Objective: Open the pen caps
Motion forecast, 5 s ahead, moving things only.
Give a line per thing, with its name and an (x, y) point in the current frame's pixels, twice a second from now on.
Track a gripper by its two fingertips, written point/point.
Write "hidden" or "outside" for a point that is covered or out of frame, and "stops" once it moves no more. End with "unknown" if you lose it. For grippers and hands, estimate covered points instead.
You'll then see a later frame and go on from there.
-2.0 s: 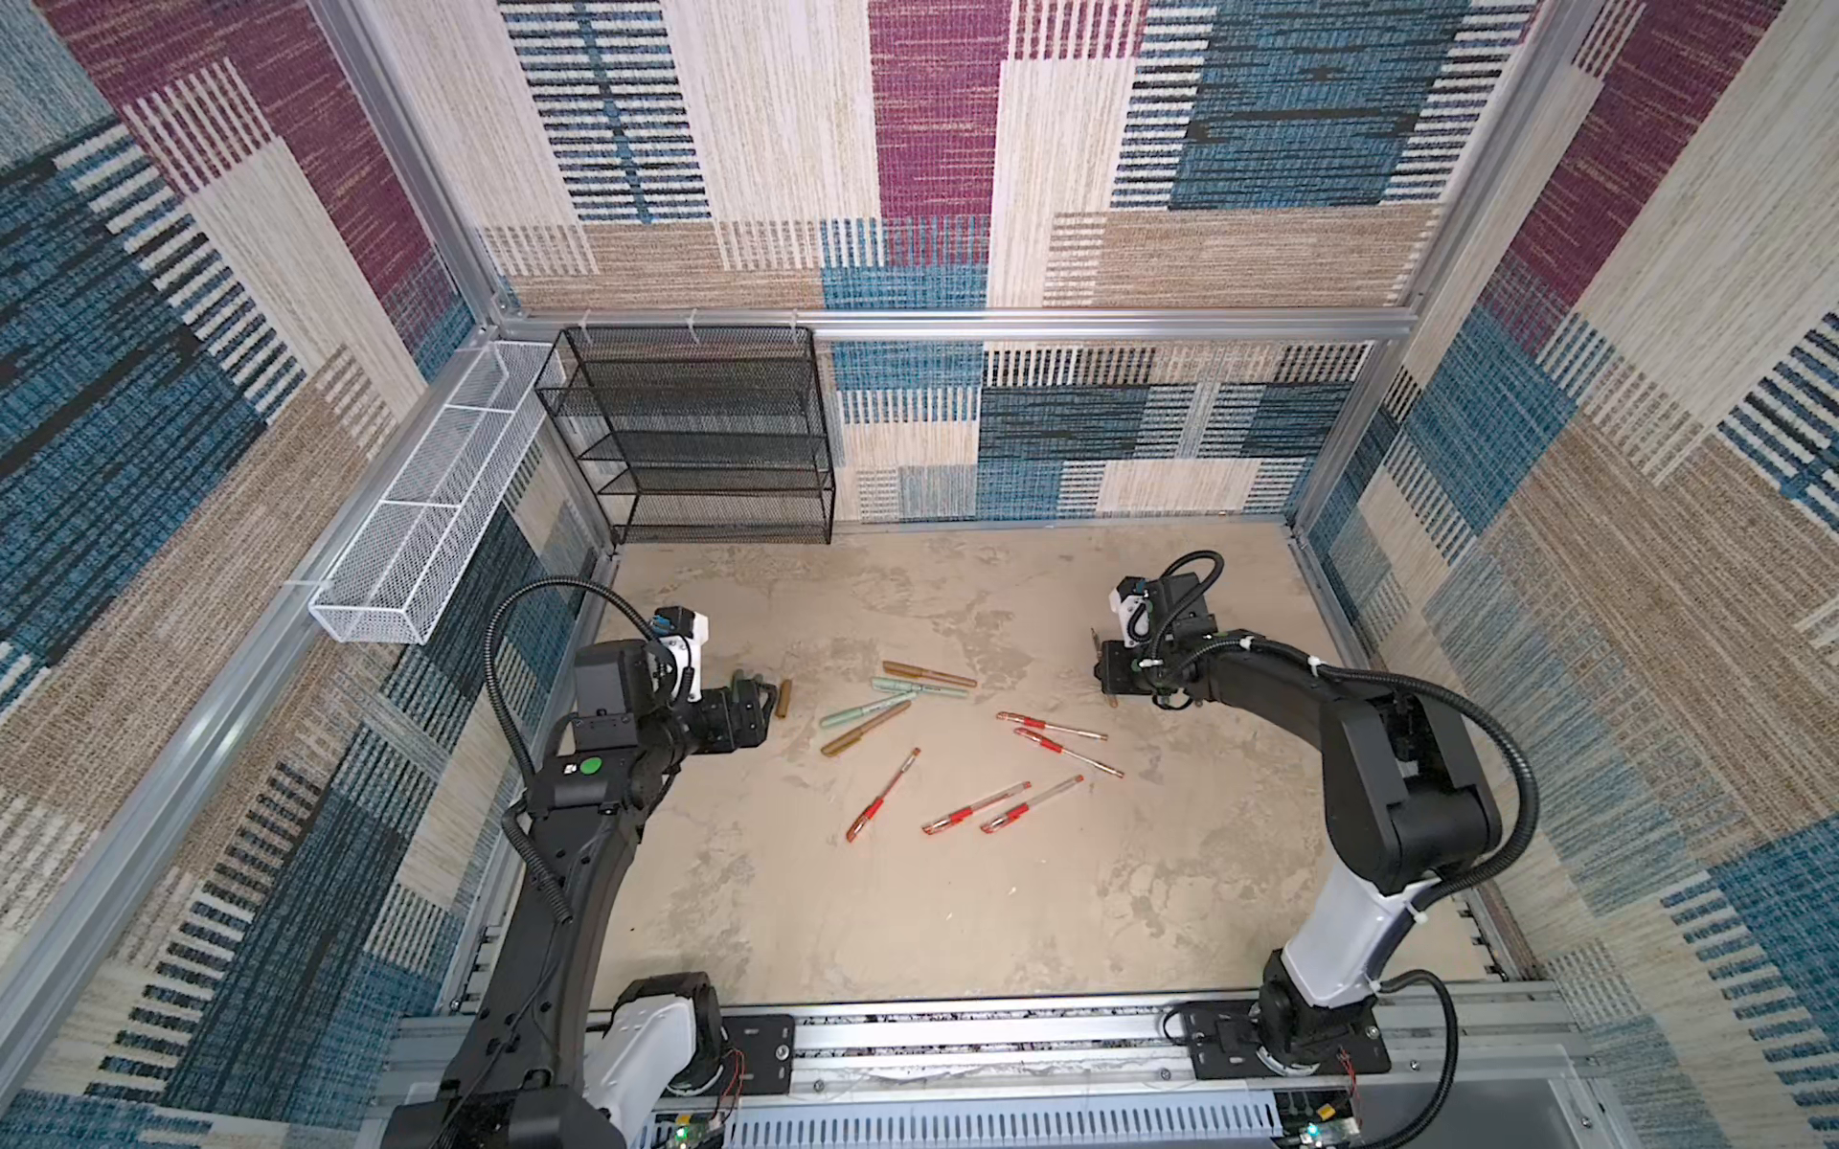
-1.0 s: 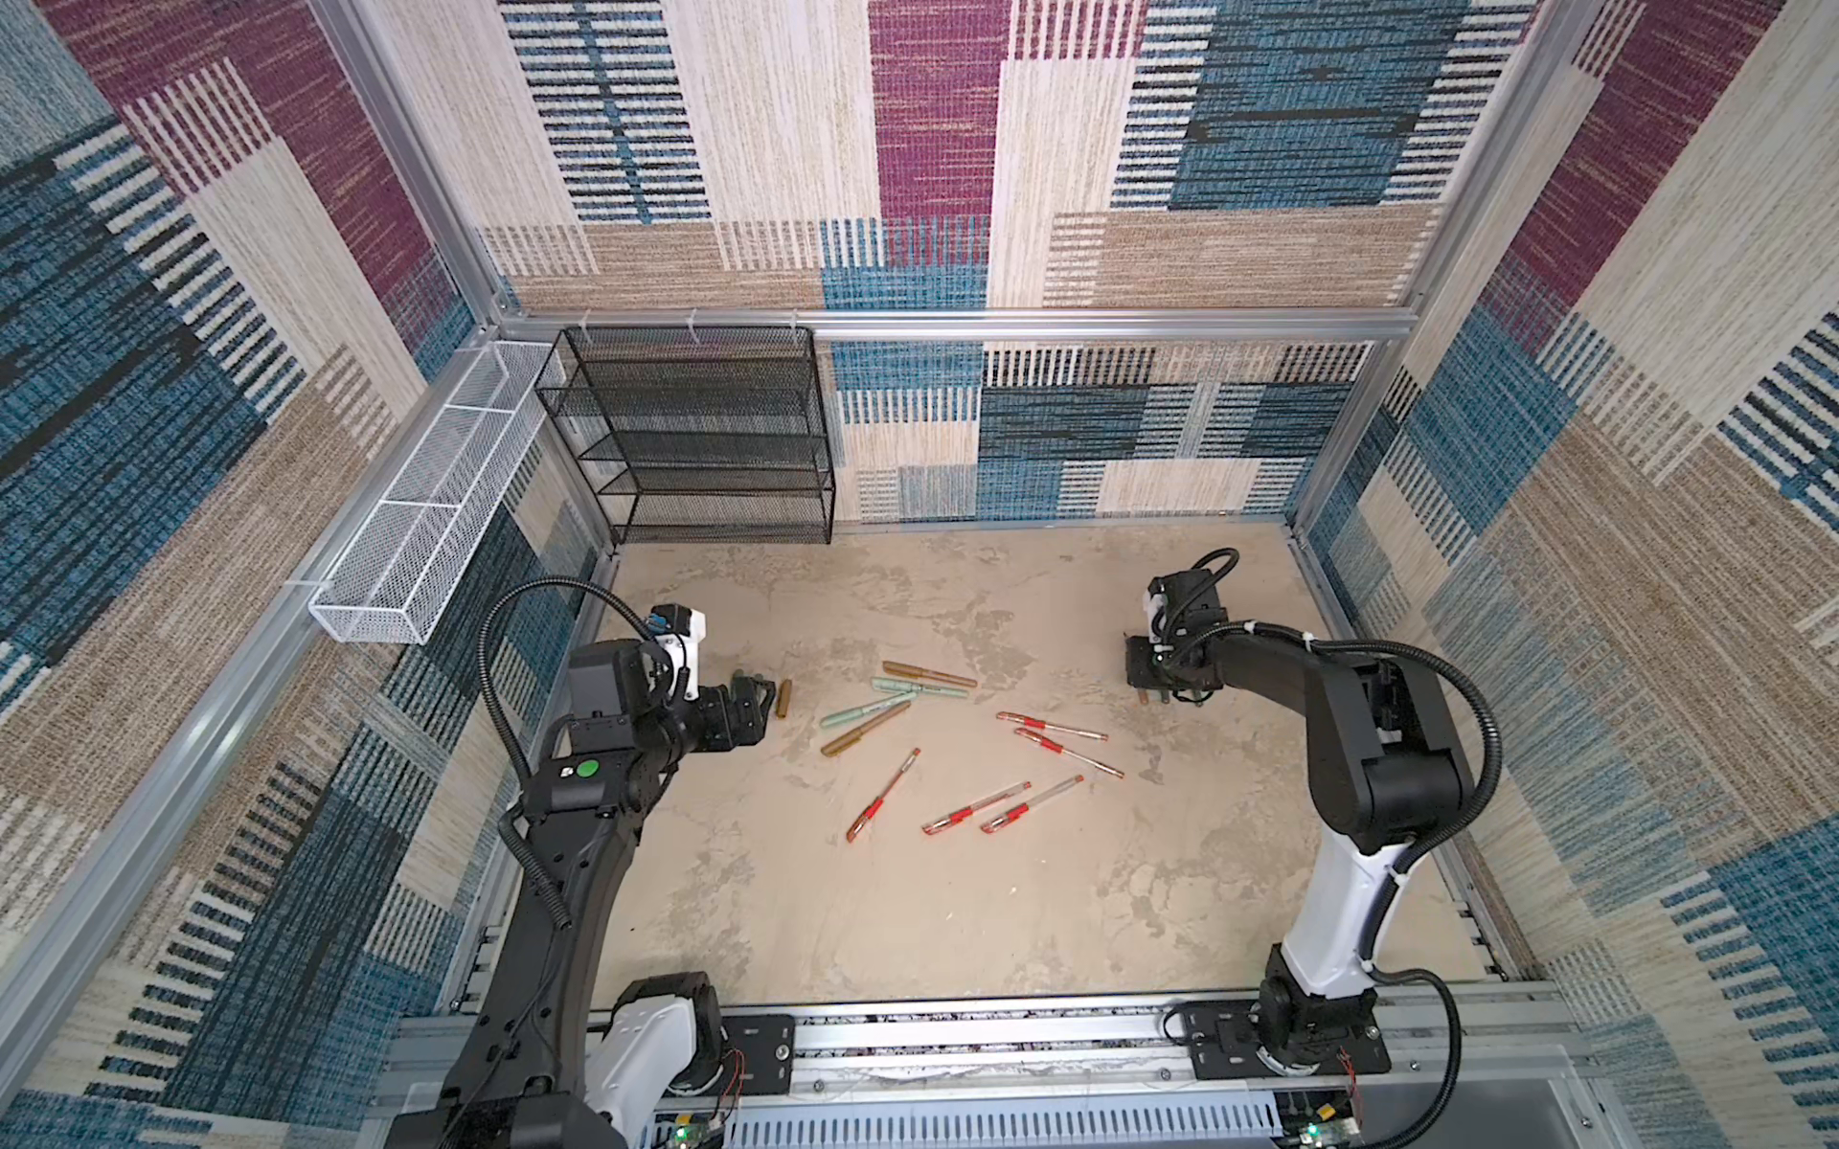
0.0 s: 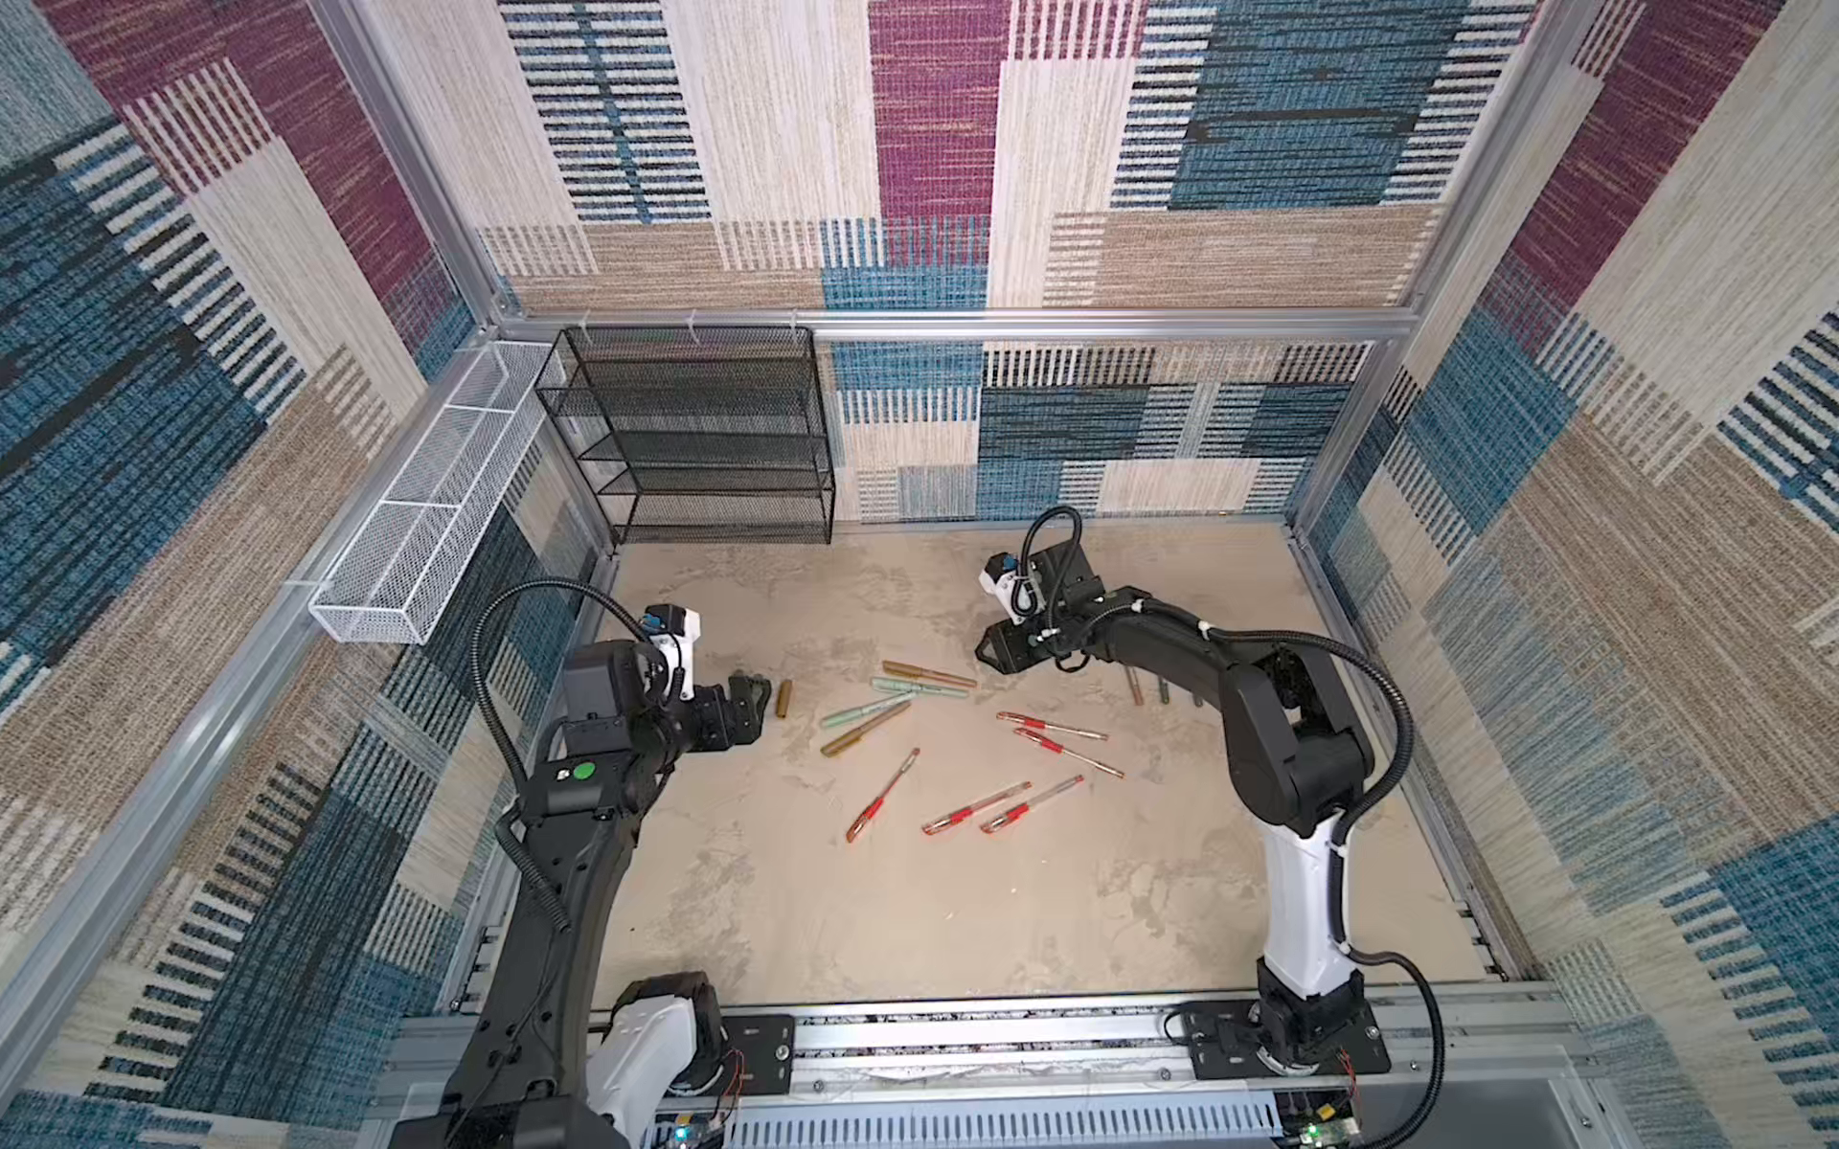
tan pen body: (937, 678) (937, 675) (937, 672) (968, 655) (1011, 661) (955, 678) (893, 700) (848, 712) (842, 715) stops
tan pen cap: (902, 669) (904, 665) (905, 661) (942, 635) (991, 635) (933, 650) (871, 670) (828, 681) stops
robot's left gripper: (700, 691)/(767, 686) (700, 692)/(766, 687) (699, 693)/(765, 688) (699, 693)/(765, 688) (702, 690)/(767, 685) (731, 688)/(787, 681) (782, 671)/(825, 657) (820, 672)/(848, 661) (826, 671)/(832, 669) stops
robot's right gripper: (979, 652)/(1002, 642) (931, 671)/(950, 659) (934, 670)/(946, 662) (968, 662)/(976, 657) (1007, 663)/(1013, 660) (956, 689)/(961, 687) (880, 708)/(886, 706) (842, 719)/(848, 716) (832, 722)/(842, 717) (828, 725)/(834, 721) (832, 738)/(837, 735)

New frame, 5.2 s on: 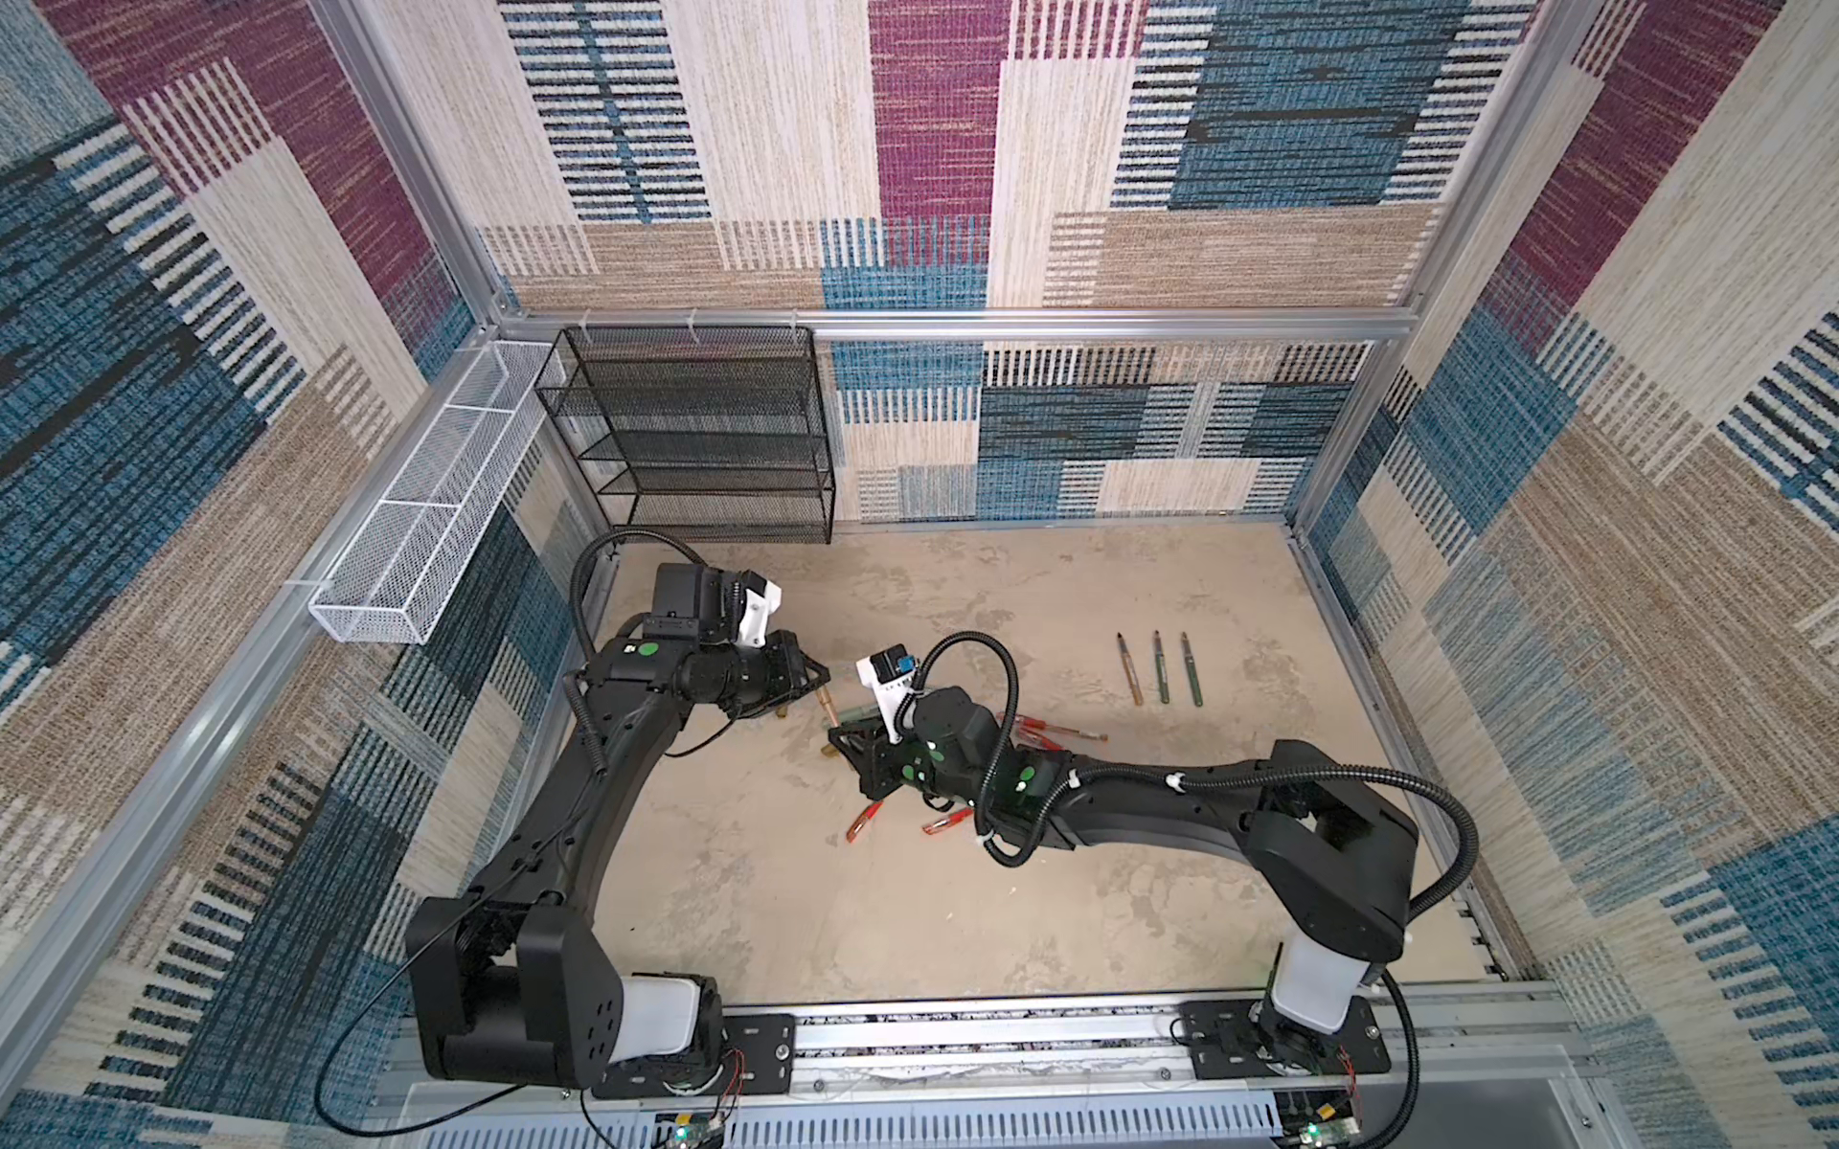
tan pen body: (839, 730) (880, 755) (945, 764) (1000, 755) (1029, 747) (1041, 729) (1058, 693) (1074, 656) (1099, 657) (1109, 667) (1100, 672)
robot's left gripper: (815, 674)/(821, 671) (780, 627)/(787, 624) (803, 652)/(810, 650) (813, 679)/(820, 679) (809, 696)/(816, 697) (799, 684)/(819, 685) (784, 677)/(819, 679) (744, 695)/(802, 701) (695, 687)/(759, 683) stops
robot's right gripper: (835, 743)/(841, 740) (886, 794)/(891, 792) (950, 778)/(955, 776) (1003, 776)/(1009, 774) (1032, 769)/(1037, 767) (1036, 769)/(1042, 768) (1038, 734)/(1044, 733) (1066, 680)/(1072, 679) (1101, 669)/(1106, 669) stops

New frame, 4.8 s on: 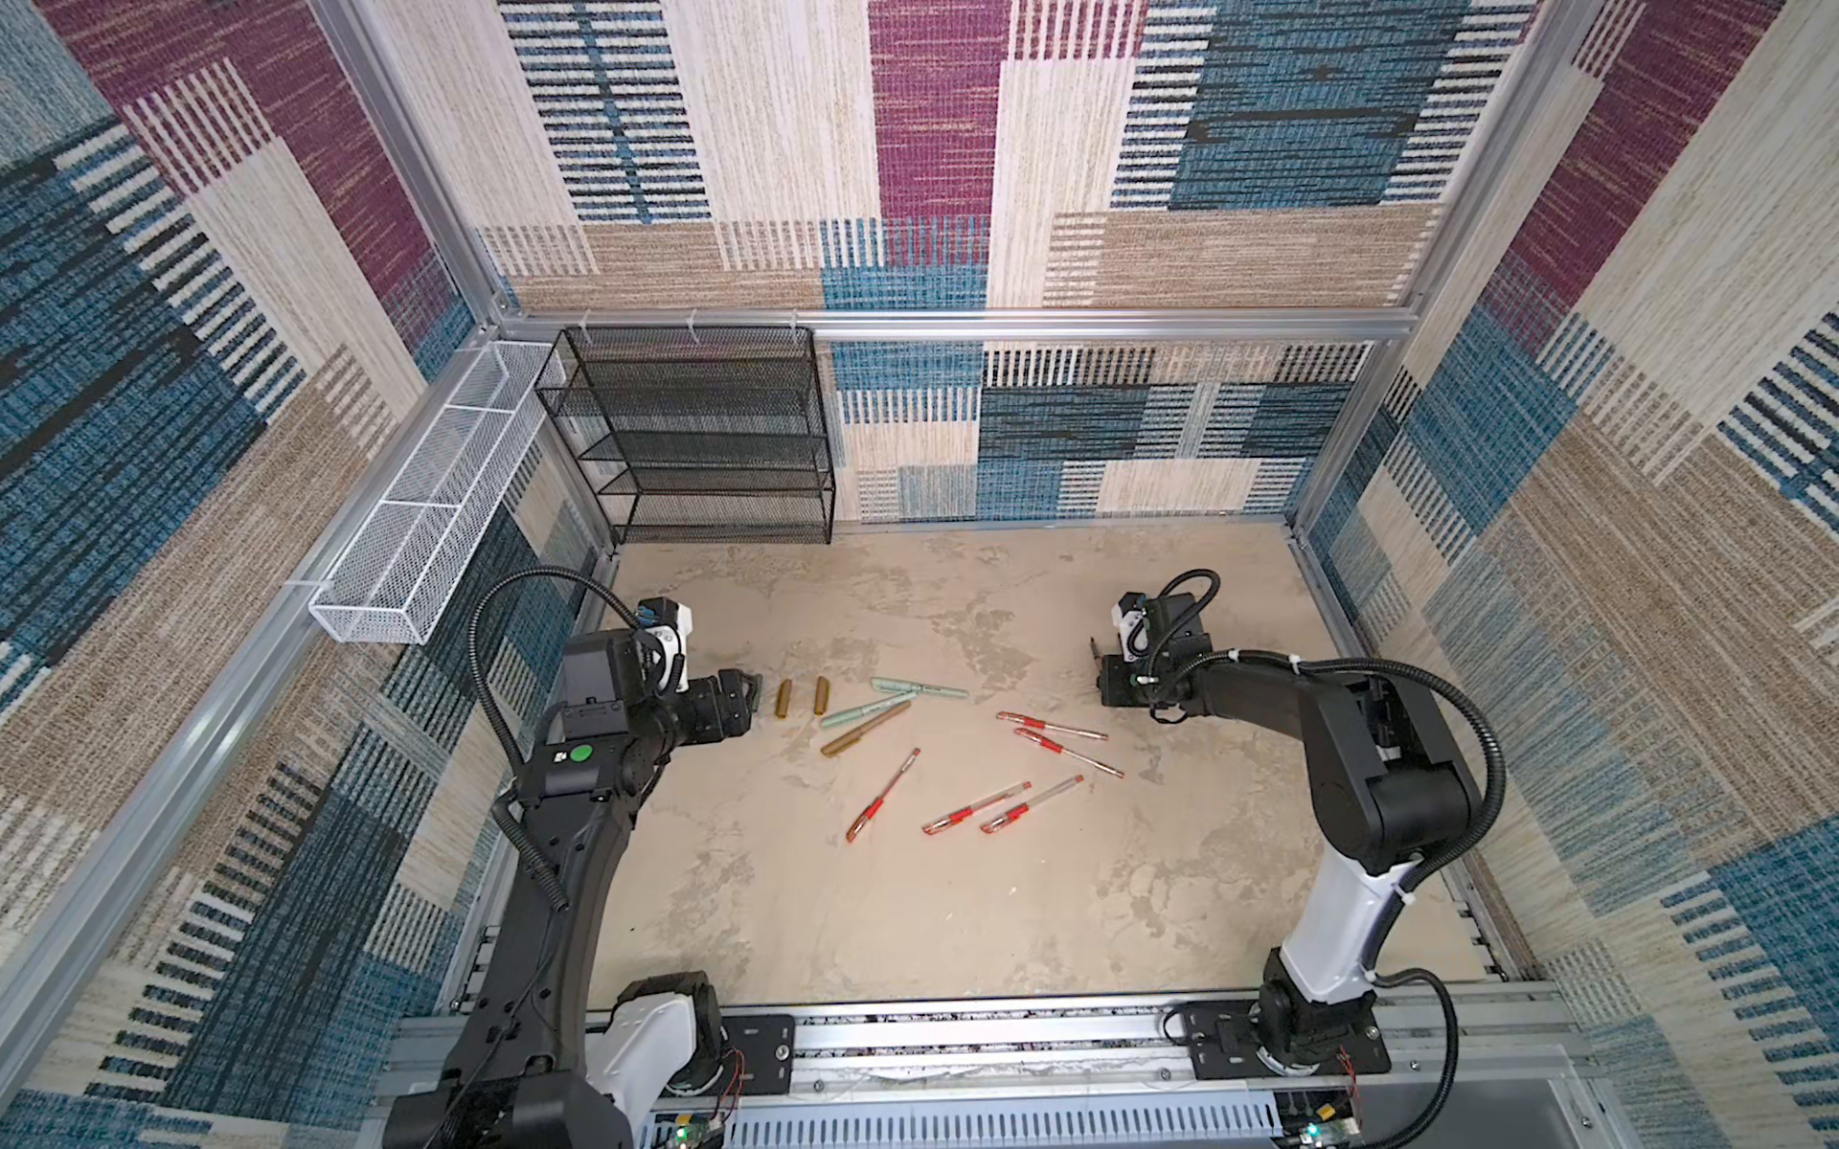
robot's right gripper: (1101, 682)/(1106, 682) (1106, 680)/(1118, 680) (1031, 666)/(1052, 662) (889, 703)/(915, 690) (854, 710)/(879, 698) (869, 737)/(892, 725) (862, 740)/(884, 724) (864, 745)/(879, 728) (874, 754)/(880, 745) stops

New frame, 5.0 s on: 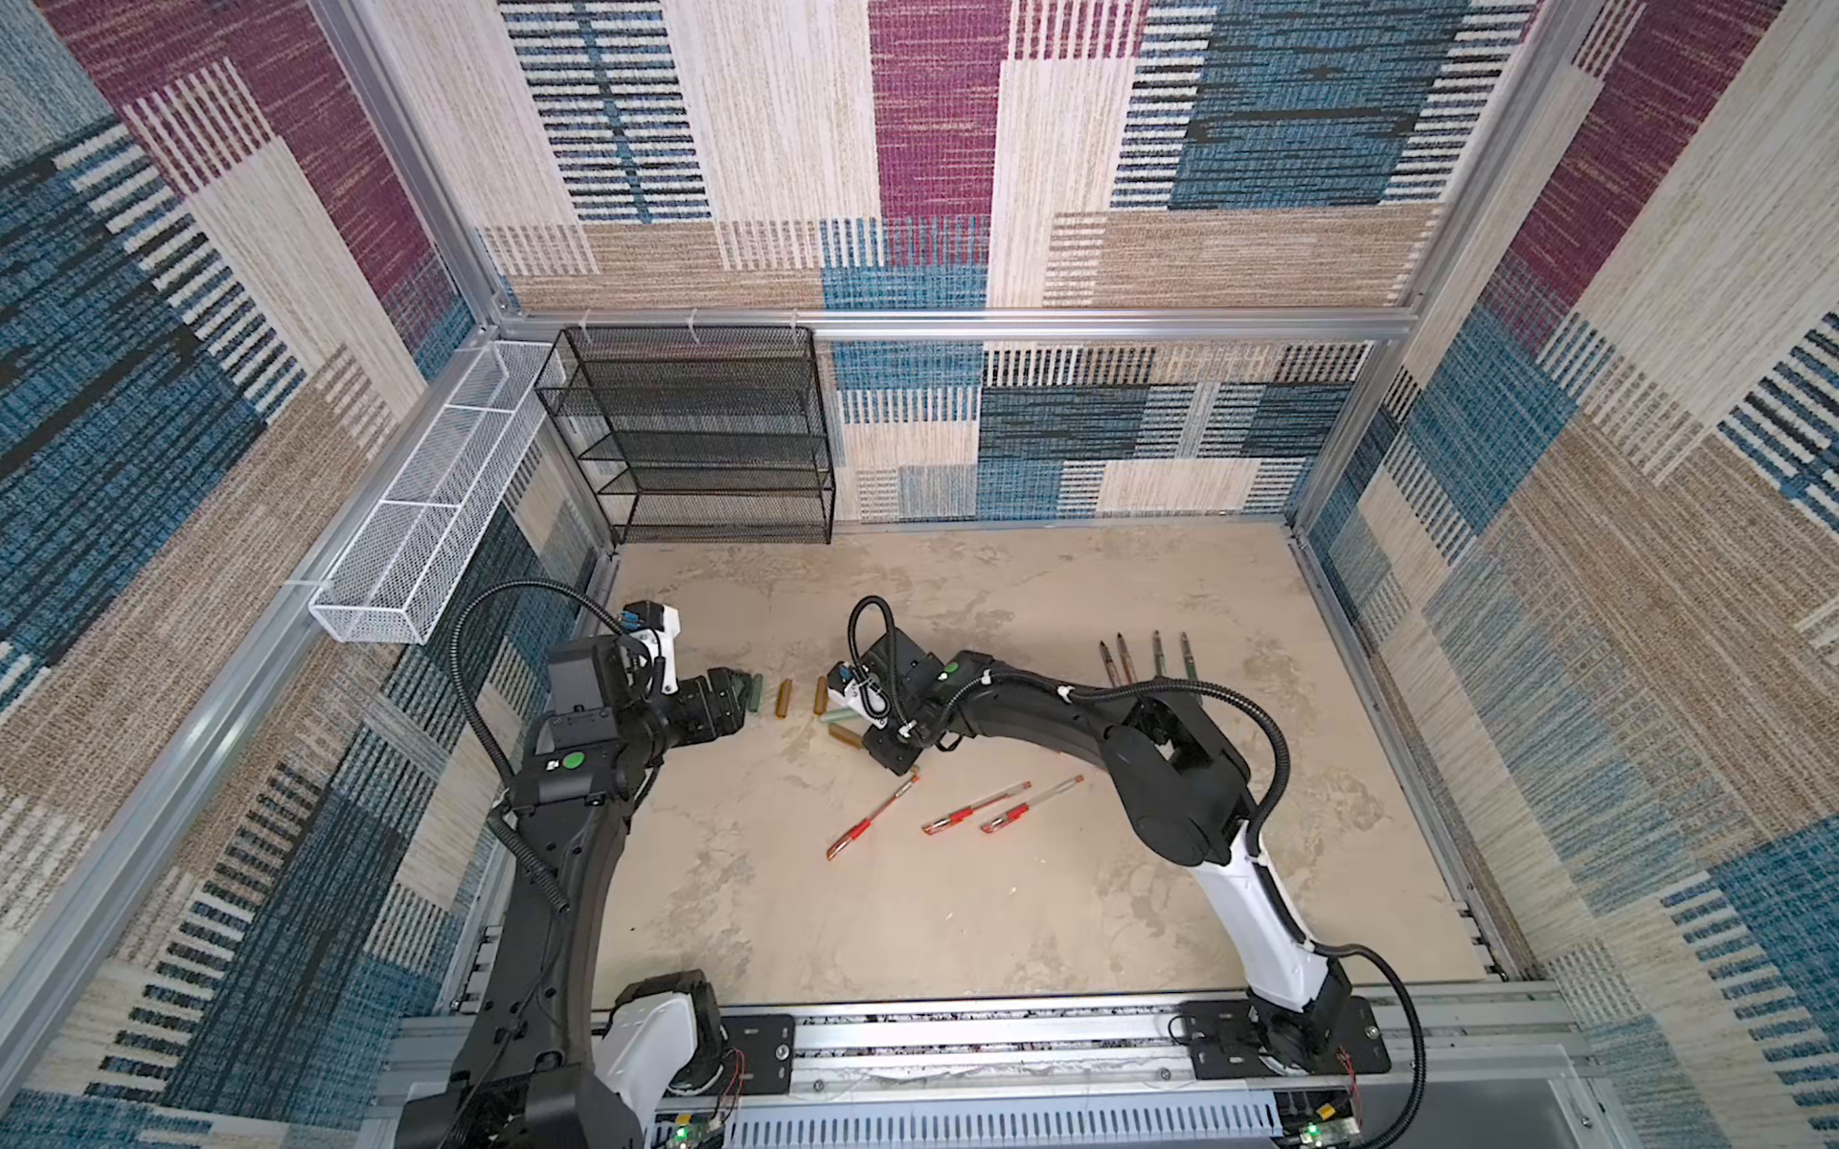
tan pen body: (879, 747) (888, 753) (872, 722) (839, 744) (821, 747) (824, 747) (880, 752) (936, 757) (1006, 748) (1044, 746) (1053, 751)
tan pen cap: (848, 732) (856, 735) (843, 697) (811, 707) (796, 710) (793, 706) (788, 681) (783, 656) hidden hidden (799, 692)
robot's left gripper: (690, 691)/(748, 680) (690, 691)/(748, 681) (728, 687)/(775, 676) (772, 693)/(800, 681) (798, 689)/(800, 688) (796, 690)/(801, 688) (792, 687)/(796, 685) (769, 644)/(776, 641) (791, 665)/(799, 665) (797, 670)/(805, 671) (803, 685)/(810, 686)
robot's right gripper: (874, 755)/(883, 743) (883, 752)/(887, 747) (867, 722)/(872, 717) (821, 733)/(826, 729) (802, 732)/(807, 727) (795, 741)/(799, 737) (827, 770)/(832, 766) (920, 787)/(925, 783) (998, 761)/(1004, 758) (1036, 768)/(1042, 766) (1041, 772)/(1047, 770)

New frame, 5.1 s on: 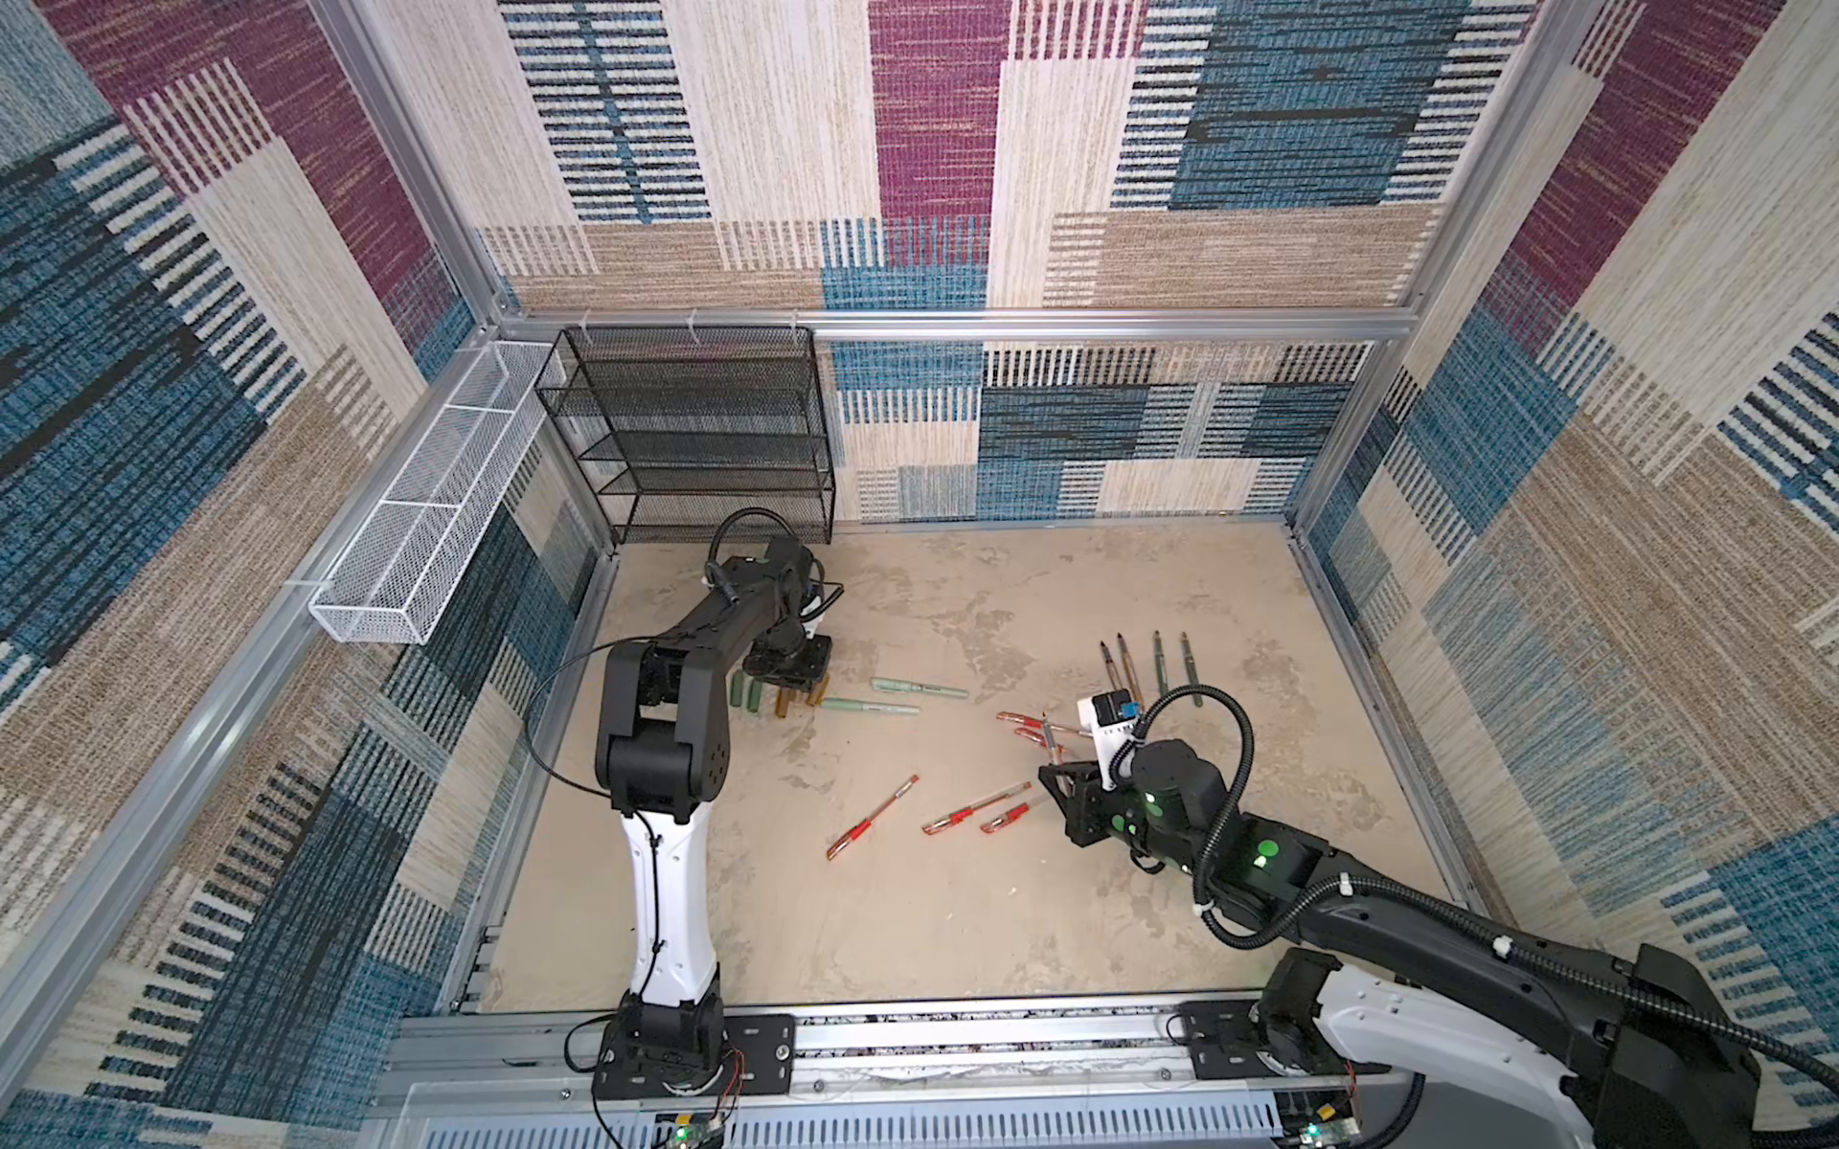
tan pen body: (1054, 753) (1054, 750) (1054, 741) (1070, 693) (1082, 666) (1089, 675) stops
robot's left gripper: (802, 686)/(809, 687) (800, 685)/(811, 686) (793, 681)/(812, 683) (773, 684)/(815, 689) (746, 707)/(804, 720) (723, 694)/(785, 704) stops
robot's right gripper: (1042, 772)/(1048, 770) (1042, 768)/(1049, 767) (1040, 759)/(1047, 757) (1061, 696)/(1067, 695) (1076, 672)/(1083, 672) (1081, 687)/(1087, 687) (1088, 677)/(1100, 677) (1067, 649)/(1084, 647) (963, 673)/(986, 660) (926, 700)/(945, 683) (934, 683)/(940, 677)

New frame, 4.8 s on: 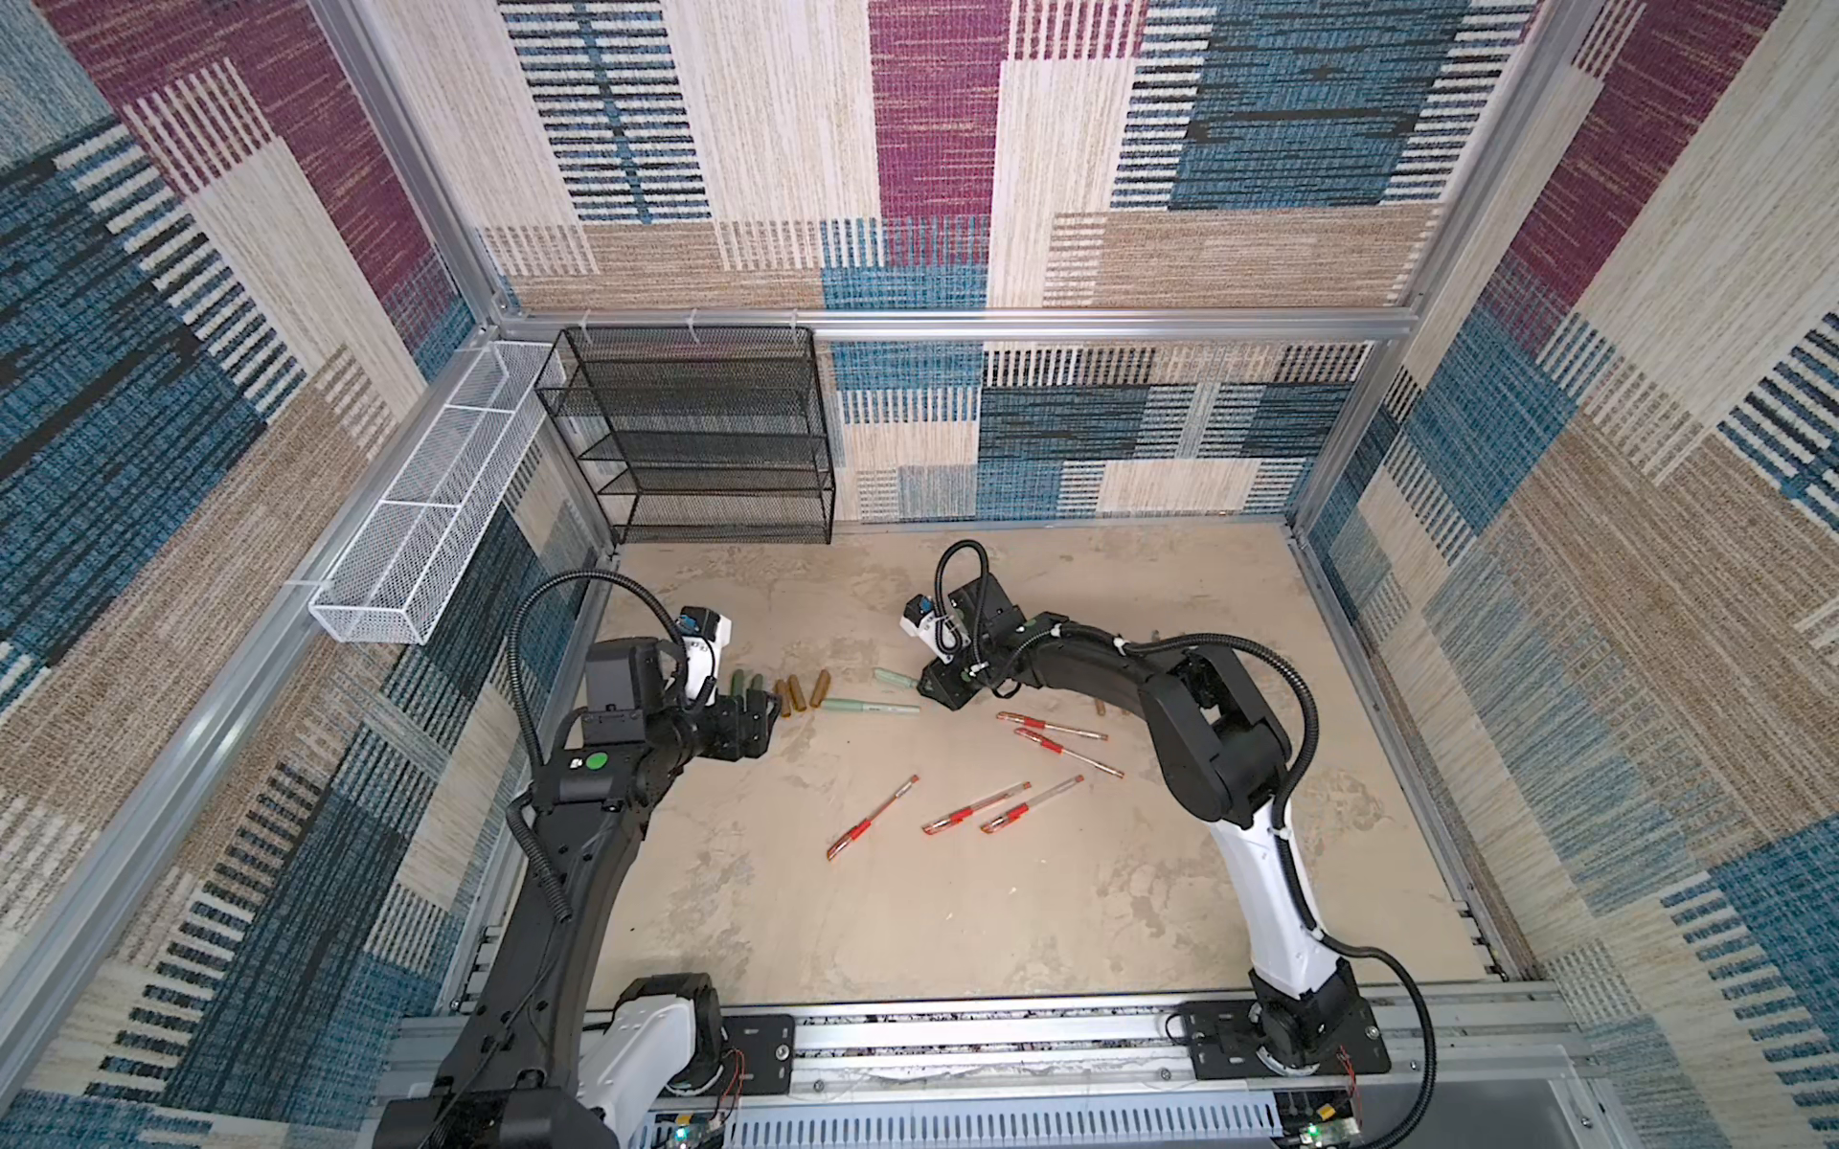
mint green pen body: (928, 689) (951, 682) (948, 673) (870, 696) (817, 733) (802, 739) (798, 745) (834, 769) (899, 766) (974, 744) (1034, 737)
mint green pen cap: (894, 675) (922, 657) (922, 639) (842, 662) (791, 696) (778, 702) (775, 707) hidden hidden hidden hidden
robot's left gripper: (716, 694)/(778, 701) (718, 694)/(780, 701) (730, 692)/(787, 693) (773, 697)/(812, 685) (778, 697)/(796, 688) (780, 696)/(786, 693) (777, 698)/(783, 695) (729, 681)/(736, 677) (697, 677)/(705, 674) (688, 694)/(697, 693) (690, 699)/(699, 698)
robot's right gripper: (923, 689)/(936, 678) (958, 683)/(963, 680) (948, 671)/(953, 668) (863, 704)/(869, 701) (799, 733)/(804, 729) (792, 744)/(805, 733) (781, 747)/(786, 743) (832, 798)/(837, 793) (893, 776)/(899, 772) (968, 760)/(974, 756) (1028, 753)/(1034, 751)

